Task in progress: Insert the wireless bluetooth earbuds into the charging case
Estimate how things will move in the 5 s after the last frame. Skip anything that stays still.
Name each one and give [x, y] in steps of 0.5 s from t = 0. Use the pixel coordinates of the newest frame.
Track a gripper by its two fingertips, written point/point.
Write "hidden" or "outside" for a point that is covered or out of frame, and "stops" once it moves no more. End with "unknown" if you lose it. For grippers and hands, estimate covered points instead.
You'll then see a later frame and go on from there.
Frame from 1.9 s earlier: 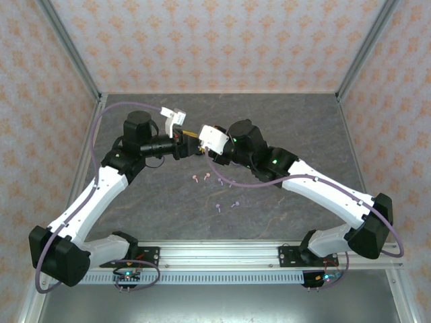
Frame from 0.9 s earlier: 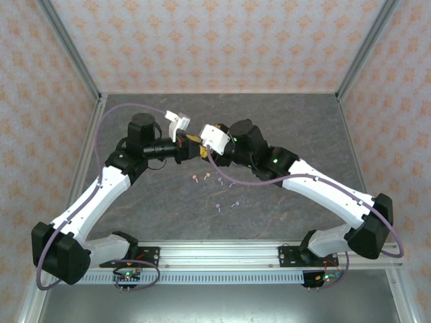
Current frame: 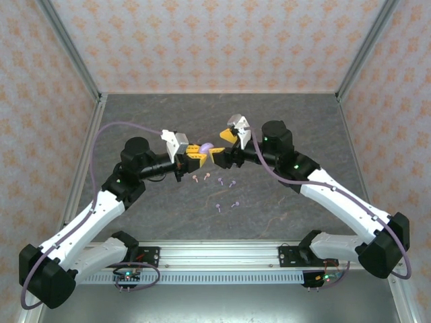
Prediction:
purple charging case: [206, 149] [206, 150] [203, 151] [199, 151] [198, 151] [197, 151] [197, 151] [197, 151] [198, 151] stops
robot's left gripper: [205, 152]/[206, 155] [205, 153]/[207, 156] [204, 154]/[205, 157] [197, 154]/[199, 158] [196, 156]/[198, 159] [196, 156]/[198, 159] [196, 156]/[198, 159] [196, 155]/[198, 159] [196, 156]/[198, 159] [198, 154]/[200, 157] [200, 153]/[201, 156]
robot's right gripper: [210, 150]/[220, 136] [208, 140]/[219, 127] [213, 139]/[226, 128] [223, 172]/[233, 169] [216, 178]/[226, 176] [218, 178]/[227, 176] [218, 180]/[225, 178] [219, 180]/[224, 179] [220, 168]/[223, 167] [218, 139]/[222, 138] [204, 144]/[207, 141]

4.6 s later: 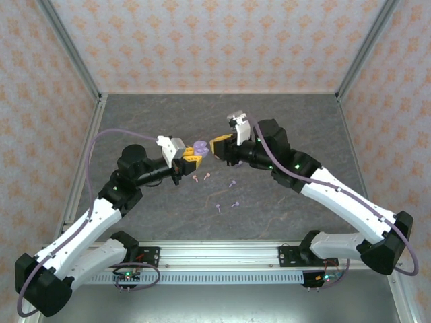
robot's right gripper: [212, 143]/[215, 141] [203, 144]/[206, 142] [202, 144]/[205, 142] [201, 143]/[204, 141] [201, 143]/[204, 141] [201, 144]/[203, 142] [219, 144]/[222, 143] [245, 184]/[249, 184] [250, 195]/[254, 195] [250, 196]/[255, 195] [247, 180]/[251, 179]

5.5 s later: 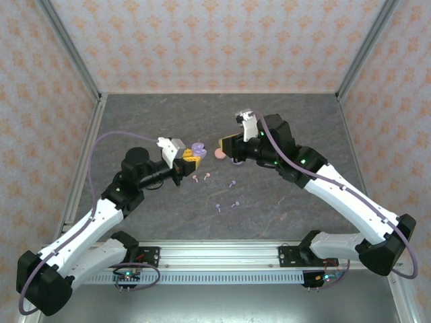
robot's right gripper: [222, 141]/[225, 140] [202, 142]/[204, 141] [200, 143]/[202, 141] [200, 142]/[203, 140] [200, 143]/[202, 141] [197, 147]/[201, 145] [208, 138]/[219, 133] [235, 161]/[246, 162] [230, 178]/[240, 179] [230, 181]/[238, 182] [231, 181]/[236, 182]

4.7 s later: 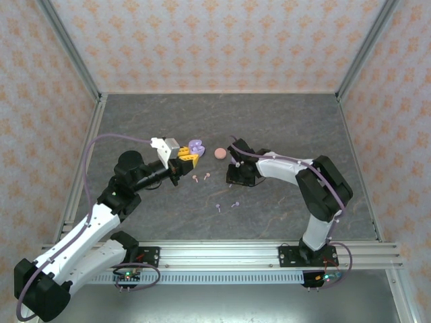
purple earbud: [232, 183] [232, 183] hidden hidden hidden hidden hidden hidden [201, 145] hidden hidden
robot's right gripper: [230, 180]/[236, 181] [231, 181]/[236, 181] [230, 156]/[234, 156] [216, 136]/[221, 135] [205, 142]/[209, 140] [201, 145]/[206, 144] [200, 147]/[207, 144] [213, 130]/[227, 126] [204, 136]/[216, 131] [192, 144]/[199, 138] [192, 145]/[198, 139]

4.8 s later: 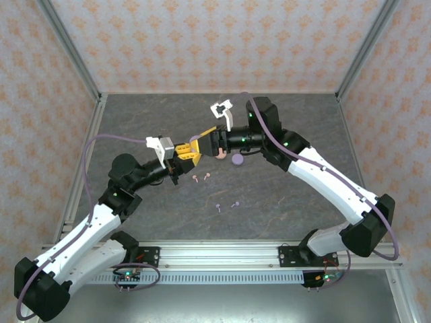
purple charging case: [197, 144] [198, 147] [200, 145] [183, 142] [180, 148] [183, 153] stops
robot's left gripper: [198, 149]/[199, 152] [198, 149]/[200, 152] [199, 148]/[201, 150] [184, 145]/[186, 146] [180, 152]/[182, 152] [180, 156]/[186, 155] [173, 145]/[183, 143] [160, 134]/[176, 134] [155, 139]/[172, 139] stops
robot's right gripper: [192, 145]/[198, 139] [195, 146]/[202, 139] [207, 142]/[219, 132] [225, 138]/[244, 133] [226, 137]/[245, 135] [227, 143]/[248, 141] [227, 150]/[250, 140] [225, 162]/[236, 146] [217, 160]/[225, 145] [216, 161]/[224, 148] [218, 163]/[224, 152]

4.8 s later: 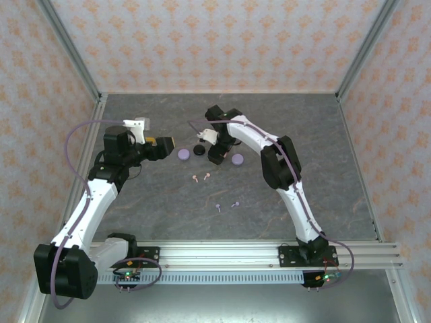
pink charging case: [222, 153] hidden hidden hidden hidden hidden hidden hidden hidden hidden [201, 145]
robot's left gripper: [155, 140]/[172, 140] [155, 140]/[172, 140] [156, 141]/[173, 140] [164, 134]/[177, 134] [182, 129]/[190, 132] [191, 132]/[197, 134] [197, 136]/[201, 138] [199, 138]/[202, 139] [200, 138]/[201, 139] [196, 142]/[198, 144] [199, 147]/[200, 150]
robot's right gripper: [216, 161]/[223, 149] [218, 163]/[224, 153] [220, 159]/[224, 152] [213, 138]/[219, 129] [202, 138]/[206, 127] [202, 140]/[205, 129] [201, 140]/[205, 129] [201, 141]/[204, 130] [199, 145]/[205, 129] [211, 150]/[222, 126] [209, 142]/[220, 126]

